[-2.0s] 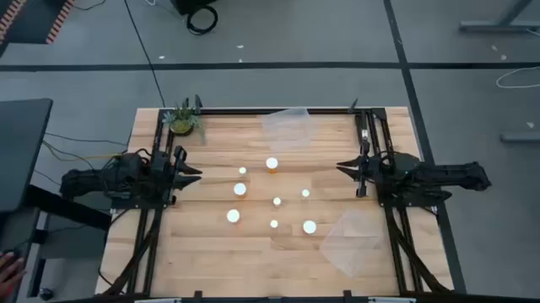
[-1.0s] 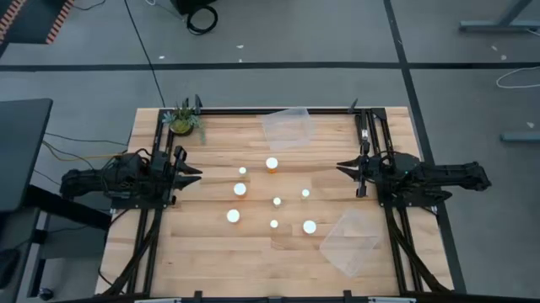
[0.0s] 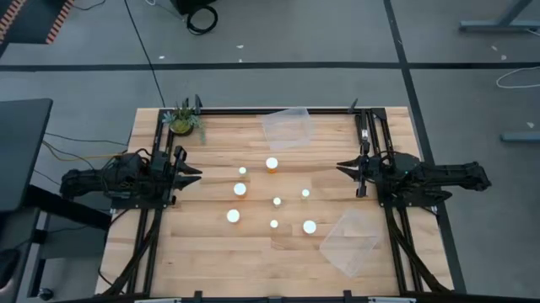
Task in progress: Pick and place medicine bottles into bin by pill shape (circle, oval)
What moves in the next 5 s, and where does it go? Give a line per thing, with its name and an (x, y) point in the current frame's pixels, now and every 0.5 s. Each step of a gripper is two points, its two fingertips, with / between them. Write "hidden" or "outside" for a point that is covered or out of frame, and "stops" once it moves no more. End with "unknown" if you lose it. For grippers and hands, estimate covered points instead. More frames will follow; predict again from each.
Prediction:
robot's right gripper: (335, 167)/(336, 164) (335, 167)/(336, 164) (335, 167)/(336, 164) (335, 167)/(336, 164) (335, 167)/(336, 164) (337, 165)/(337, 162) (336, 165)/(336, 162) (329, 164)/(329, 161) (323, 163)/(324, 160) (312, 166)/(313, 164) (299, 174)/(300, 171)

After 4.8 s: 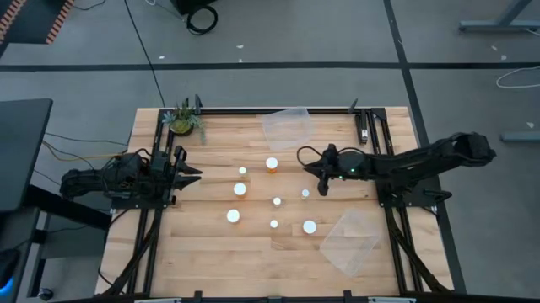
robot's right gripper: (304, 169)/(305, 166) (292, 182)/(293, 177) (286, 196)/(287, 188) (284, 201)/(284, 192) (278, 205)/(277, 196) (278, 205)/(276, 192) (276, 197)/(274, 183) (272, 197)/(270, 183) (275, 209)/(271, 196) stops

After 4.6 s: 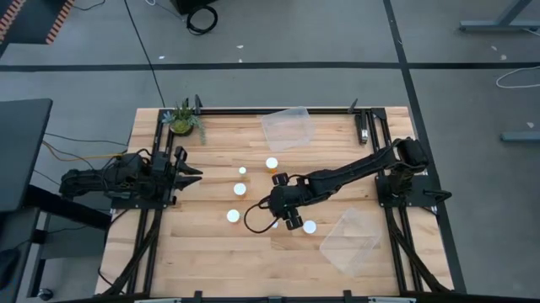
robot's right gripper: (276, 211)/(273, 199) (277, 209)/(273, 197) (276, 208)/(274, 197) (274, 200)/(273, 193) (267, 186)/(266, 178) (266, 157)/(266, 150) (274, 132)/(275, 125) (286, 118)/(289, 112) (289, 121)/(292, 115) (292, 121)/(296, 116) (290, 125)/(293, 120)

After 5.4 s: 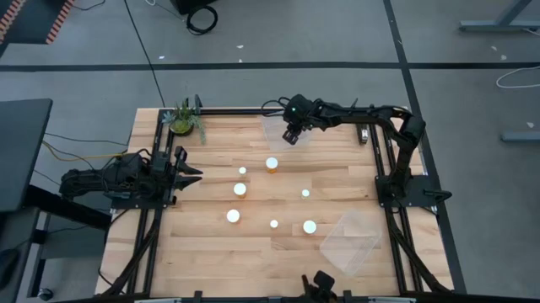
robot's right gripper: (289, 126)/(292, 121) (282, 128)/(286, 123) (277, 122)/(281, 116) (277, 120)/(280, 114) (272, 125)/(275, 119) (272, 128)/(274, 123) (271, 130)/(275, 122) (271, 129)/(276, 120) (271, 126)/(277, 115) (274, 139)/(277, 127) (286, 173)/(289, 160)

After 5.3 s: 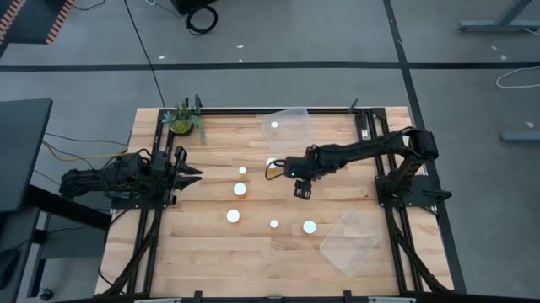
robot's right gripper: (299, 183)/(303, 170) (300, 191)/(306, 179) (299, 199)/(303, 186) (303, 202)/(307, 189) (306, 201)/(309, 191) (303, 195)/(304, 189) (294, 179)/(296, 173) (288, 158)/(291, 152) (274, 137)/(277, 130) (282, 129)/(285, 124) (283, 135)/(286, 129)

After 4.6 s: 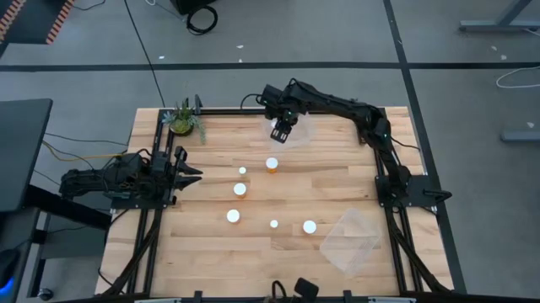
robot's right gripper: (283, 130)/(286, 124) (283, 136)/(286, 130) (284, 140)/(287, 135) (283, 141)/(287, 134) (280, 138)/(285, 128) (276, 138)/(281, 128) (272, 162)/(274, 149) (272, 190)/(271, 176) (273, 221)/(268, 207) (276, 232)/(270, 218) (275, 234)/(269, 221)

